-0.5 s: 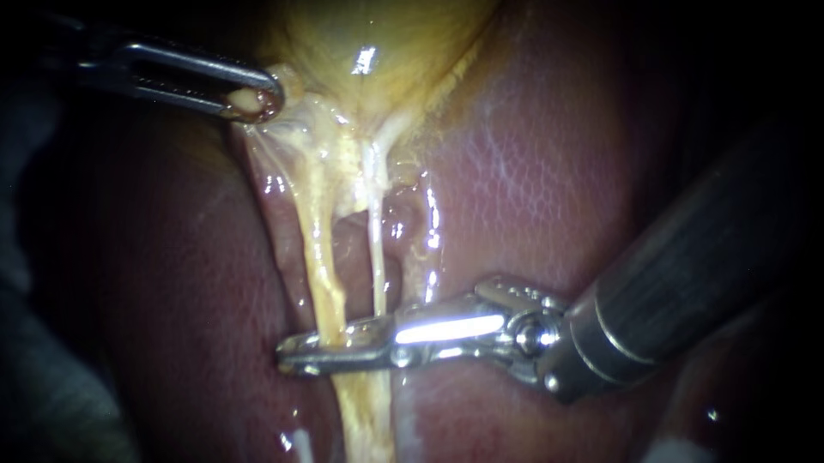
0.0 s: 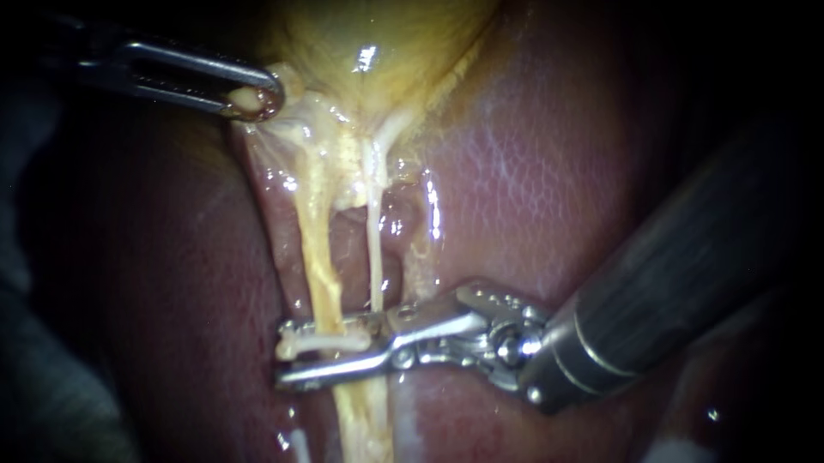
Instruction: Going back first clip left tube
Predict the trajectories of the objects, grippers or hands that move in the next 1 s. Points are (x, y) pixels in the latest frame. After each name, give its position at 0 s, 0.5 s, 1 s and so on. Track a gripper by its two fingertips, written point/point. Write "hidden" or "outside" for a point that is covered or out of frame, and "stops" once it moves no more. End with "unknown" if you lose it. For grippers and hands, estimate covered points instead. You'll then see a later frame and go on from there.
right gripper: (281, 329)/(277, 381) (304, 300)/(297, 364) (411, 265)/(413, 346)

